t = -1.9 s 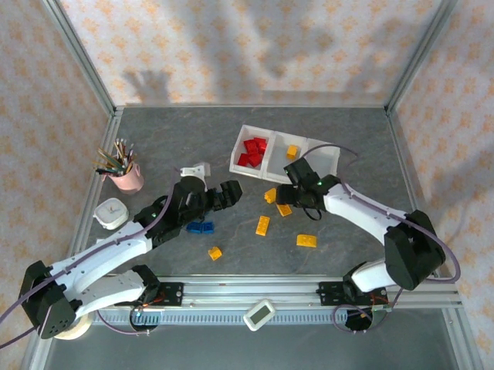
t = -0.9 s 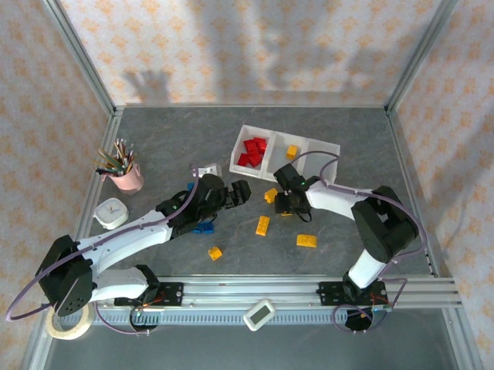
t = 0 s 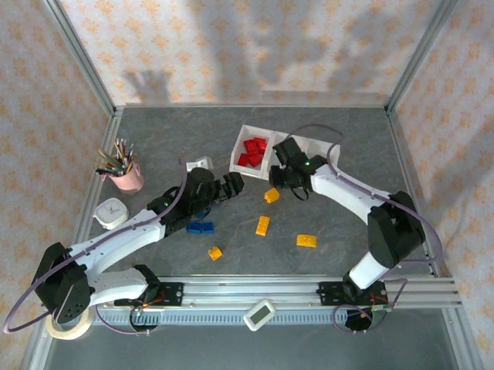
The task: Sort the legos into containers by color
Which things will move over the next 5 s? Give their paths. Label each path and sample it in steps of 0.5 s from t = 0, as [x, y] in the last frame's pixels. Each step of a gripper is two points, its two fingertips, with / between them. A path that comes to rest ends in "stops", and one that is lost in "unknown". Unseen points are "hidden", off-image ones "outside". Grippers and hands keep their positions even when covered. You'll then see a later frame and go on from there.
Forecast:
small yellow square lego brick: [271, 196] [271, 196] [271, 196] [271, 196] [270, 196] [268, 196] [266, 196] [265, 197] hidden [280, 161] [280, 162]
robot's left gripper: [215, 186]/[238, 178] [211, 174]/[234, 165] [210, 174]/[233, 165] [204, 181]/[227, 172] [203, 193]/[224, 183] [203, 193]/[224, 183] [203, 193]/[224, 183] [203, 193]/[224, 183] [204, 189]/[226, 179] [216, 175]/[239, 166] [217, 173]/[240, 164]
robot's right gripper: [275, 179]/[282, 179] [280, 151]/[287, 151] [276, 147]/[288, 148] [268, 167]/[284, 167] [262, 190]/[281, 194] [261, 186]/[277, 191] [260, 187]/[274, 190] [263, 189]/[272, 191] [265, 181]/[272, 182] [281, 151]/[288, 152] [275, 150]/[288, 152]

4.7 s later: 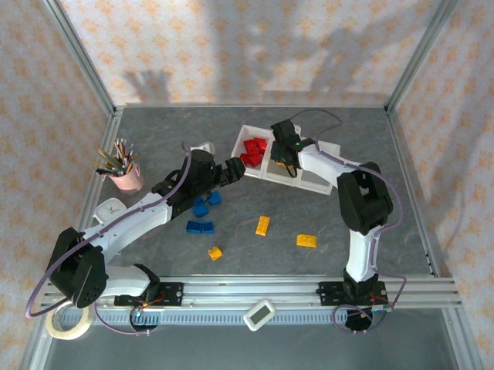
yellow rectangular lego brick: [262, 225] [262, 225] [262, 225] [262, 225] hidden hidden hidden hidden [277, 153] stops
robot's left gripper: [217, 173]/[240, 164] [216, 172]/[239, 164] [208, 187]/[230, 179] [201, 201]/[222, 192] [201, 202]/[222, 192] [201, 202]/[222, 193] [207, 191]/[229, 181] [214, 180]/[236, 170] [215, 178]/[237, 169] [212, 179]/[234, 171] [220, 203]/[241, 195]
robot's right gripper: [278, 152]/[287, 154] [276, 149]/[290, 151] [262, 192]/[279, 192] [255, 220]/[275, 221] [262, 224]/[275, 224] [265, 222]/[272, 222] [266, 179]/[274, 180] [277, 147]/[285, 148] [277, 144]/[291, 146] [285, 160]/[304, 163] [297, 203]/[319, 210]

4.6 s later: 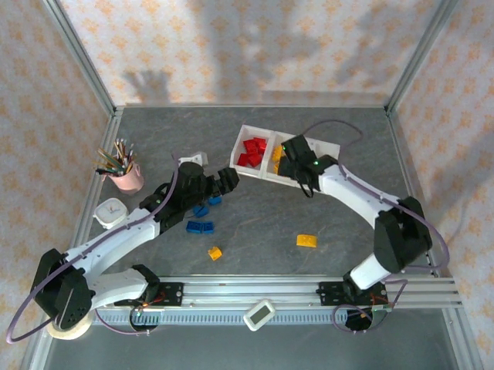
yellow rectangular lego brick: [306, 240] [303, 241] [300, 242] [297, 242] hidden hidden hidden [284, 154] stops
robot's left gripper: [213, 182]/[235, 174] [220, 204]/[242, 196] [220, 203]/[242, 195] [219, 202]/[241, 194] [219, 202]/[241, 194] [219, 202]/[241, 194] [211, 181]/[233, 172] [208, 176]/[230, 166] [210, 174]/[232, 164] [200, 177]/[222, 168] [178, 194]/[201, 182]
robot's right gripper: [286, 166]/[306, 170] [296, 209]/[319, 217] [293, 229]/[317, 238] [284, 236]/[308, 243] [290, 239]/[309, 244] [287, 232]/[302, 235] [281, 170]/[297, 174] [279, 143]/[294, 146] [276, 139]/[296, 142] [250, 170]/[273, 169] [218, 223]/[241, 214]

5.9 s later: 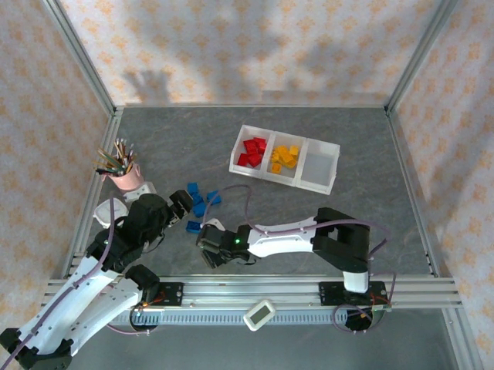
small yellow square lego brick: hidden hidden [221, 225] hidden hidden hidden [296, 148] stops
robot's left gripper: [163, 212]/[185, 197] [163, 212]/[185, 196] [175, 208]/[198, 194] [194, 196]/[216, 184] [204, 190]/[225, 178] [204, 187]/[225, 176] [188, 190]/[209, 178] [172, 204]/[194, 190] [170, 207]/[192, 193] [170, 208]/[192, 193] [173, 208]/[196, 194]
robot's right gripper: [210, 256]/[224, 247] [212, 253]/[219, 249] [228, 212]/[236, 209] [280, 164]/[288, 165] [282, 144]/[291, 145] [277, 141]/[292, 143] [239, 171]/[257, 169] [210, 200]/[229, 195] [207, 197]/[224, 192] [209, 195]/[220, 192] [222, 190]/[232, 189]

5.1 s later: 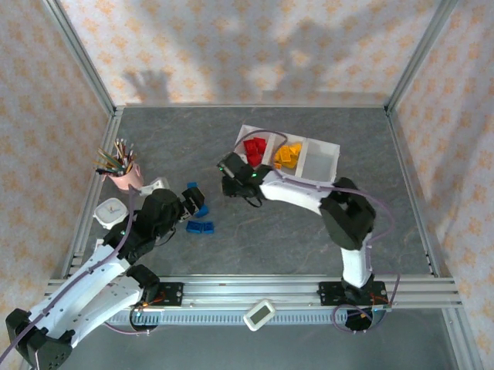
robot's left gripper: [175, 207]/[197, 193] [197, 201]/[217, 188] [221, 194]/[242, 184] [223, 191]/[245, 181] [213, 186]/[235, 176] [176, 195]/[199, 182] [160, 206]/[183, 190] [156, 208]/[178, 191] [156, 209]/[179, 192] [161, 207]/[184, 191] [192, 195]/[215, 183]
robot's right gripper: [228, 187]/[237, 185] [290, 155]/[299, 158] [322, 155]/[329, 159] [317, 149]/[329, 155] [296, 145]/[312, 150] [231, 180]/[250, 178] [194, 212]/[213, 203] [191, 212]/[208, 204] [197, 210]/[207, 206] [217, 195]/[226, 193] [284, 169]/[294, 171]

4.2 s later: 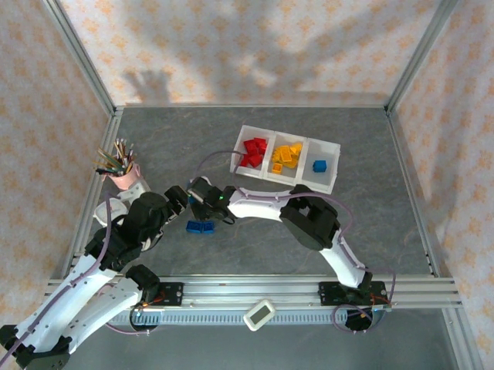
robot's left gripper: [156, 209]/[179, 192] [168, 204]/[191, 189] [204, 194]/[227, 184] [224, 192]/[248, 184] [224, 190]/[248, 182] [207, 184]/[231, 175] [171, 197]/[194, 183] [155, 206]/[176, 188] [153, 208]/[174, 190] [153, 208]/[174, 190] [170, 201]/[193, 186]
robot's right gripper: [198, 209]/[207, 205] [232, 185]/[241, 183] [300, 166]/[309, 169] [313, 168]/[322, 171] [311, 161]/[325, 167] [282, 155]/[299, 159] [216, 185]/[236, 182] [188, 199]/[207, 191] [189, 201]/[201, 194] [197, 202]/[203, 198] [241, 174]/[249, 173]

